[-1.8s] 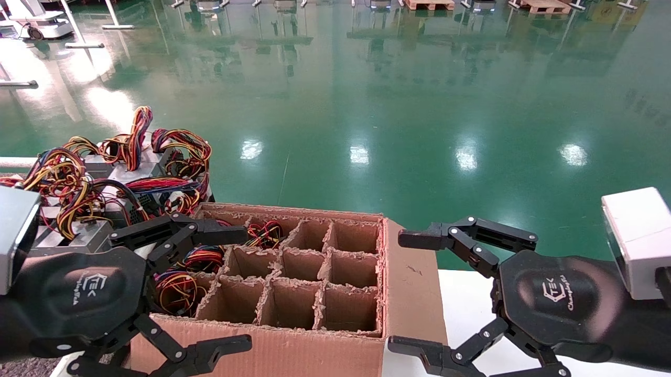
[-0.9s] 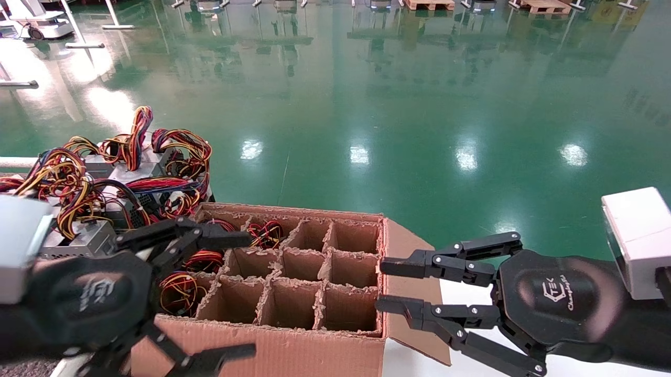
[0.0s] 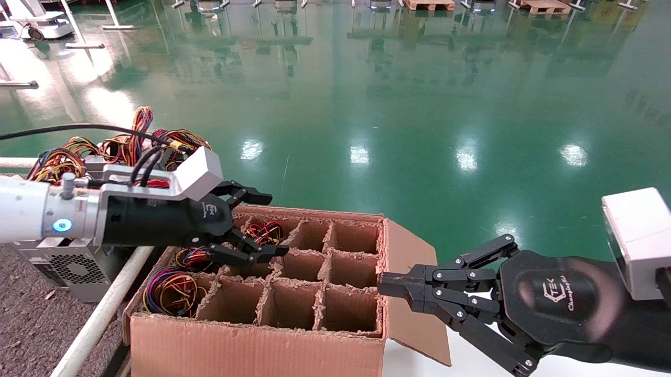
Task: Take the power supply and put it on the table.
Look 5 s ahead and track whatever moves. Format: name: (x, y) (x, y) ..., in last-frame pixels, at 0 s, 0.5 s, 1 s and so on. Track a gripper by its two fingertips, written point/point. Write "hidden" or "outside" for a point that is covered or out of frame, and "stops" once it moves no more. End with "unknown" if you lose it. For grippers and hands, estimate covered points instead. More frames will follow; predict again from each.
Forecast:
grey power supply with colored cables: (268, 253) (268, 253) (268, 253) (268, 253) (268, 253) (268, 254) (268, 254) (265, 231) (254, 168) (218, 102) (87, 61)
robot's left gripper: (294, 236)/(281, 197) (290, 237)/(276, 203) (285, 232)/(268, 203) (286, 233)/(269, 208) (284, 236)/(274, 220) (282, 240)/(279, 235) (282, 230)/(281, 228) (272, 172)/(270, 171) (252, 105)/(250, 103) (185, 8)/(182, 6) outside
robot's right gripper: (411, 274)/(412, 270) (411, 278)/(412, 267) (414, 294)/(416, 253) (423, 312)/(425, 240) (428, 320)/(430, 236) stops

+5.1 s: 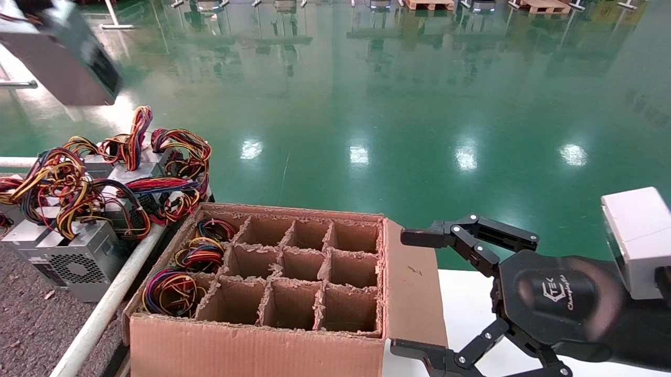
grey power supply with colored cables: (61, 52) (32, 116) (12, 162) hidden (1, 168) (2, 163) hidden hidden (1, 251) (4, 249) (11, 248)

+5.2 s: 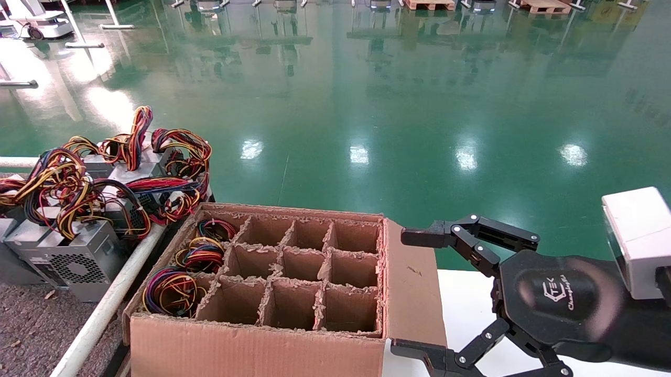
robot's left gripper: outside outside outside outside outside outside outside outside (130, 87)/(96, 43) (211, 194)/(194, 137) (254, 321)/(252, 235)

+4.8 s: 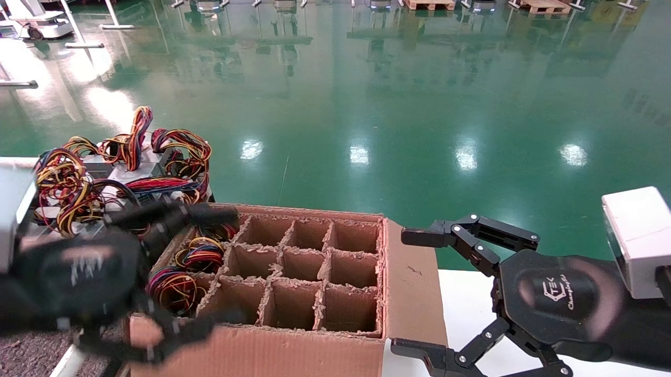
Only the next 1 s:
robot's left gripper: (243, 276)/(236, 202) (256, 336)/(256, 245) (253, 321)/(252, 235)

